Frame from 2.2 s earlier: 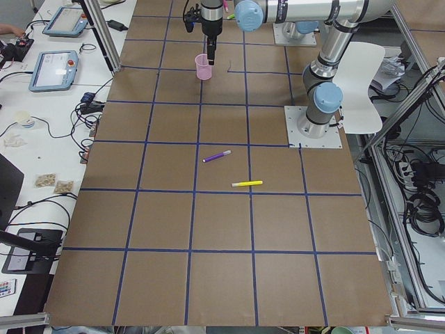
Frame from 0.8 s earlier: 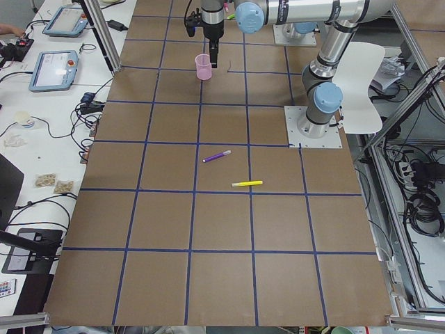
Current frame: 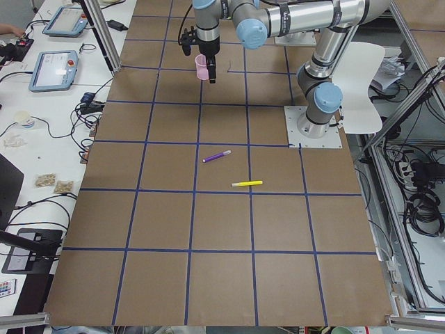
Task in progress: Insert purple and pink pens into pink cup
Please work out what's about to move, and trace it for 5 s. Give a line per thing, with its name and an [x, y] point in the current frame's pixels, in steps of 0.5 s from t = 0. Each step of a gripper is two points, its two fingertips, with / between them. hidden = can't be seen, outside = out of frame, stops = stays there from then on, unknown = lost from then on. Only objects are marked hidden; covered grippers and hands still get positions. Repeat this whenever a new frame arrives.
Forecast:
purple pen: [217, 157] [217, 157] [217, 157] [217, 157] [217, 157] [217, 157] [217, 157] [217, 157] [215, 154] [212, 149] [207, 142]
left gripper: [213, 83]/[211, 77] [210, 107]/[208, 100] [208, 130]/[206, 123] [209, 147]/[206, 140] [210, 162]/[206, 154] [210, 166]/[206, 159] [209, 165]/[206, 159] [209, 164]/[207, 159] [206, 160]/[204, 156] [202, 155]/[200, 151] [196, 147]/[195, 143]

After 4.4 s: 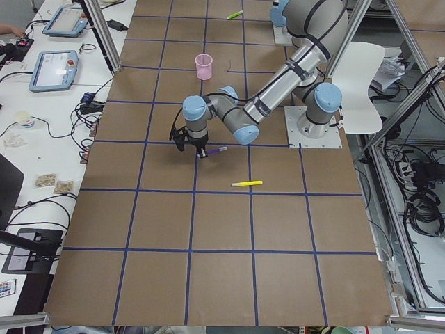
purple pen: [213, 151] [208, 144] [204, 136] [203, 135] [202, 134] [202, 134] [199, 124] [194, 103] [188, 83] [189, 67] [194, 58]
pink pen: hidden hidden [200, 6] [200, 23] [205, 45] [205, 54] [204, 59] [204, 61] stops
left gripper: [203, 157]/[202, 152] [197, 149]/[197, 144] [192, 141]/[191, 137] [191, 139]/[191, 135] [190, 139]/[190, 134] [189, 138]/[189, 134] [187, 127]/[187, 123] [182, 105]/[182, 101] [177, 83]/[178, 80] [177, 67]/[179, 64] [183, 57]/[185, 54]
right gripper: outside outside outside [199, 12]/[203, 12] [204, 36]/[208, 36] [203, 45]/[208, 45] outside outside outside outside outside

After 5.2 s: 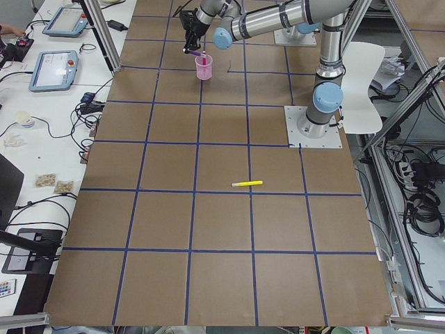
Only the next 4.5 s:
purple pen: [197, 54] [198, 56] [200, 59] [202, 62] [203, 67] stops
left gripper: [186, 53]/[188, 49] [188, 55]/[190, 52] [191, 57]/[193, 54] [194, 59]/[193, 53] [197, 60]/[192, 48] [191, 58]/[186, 44] [190, 62]/[187, 50] [191, 67]/[191, 60] [196, 68]/[197, 62] [204, 66]/[205, 60]

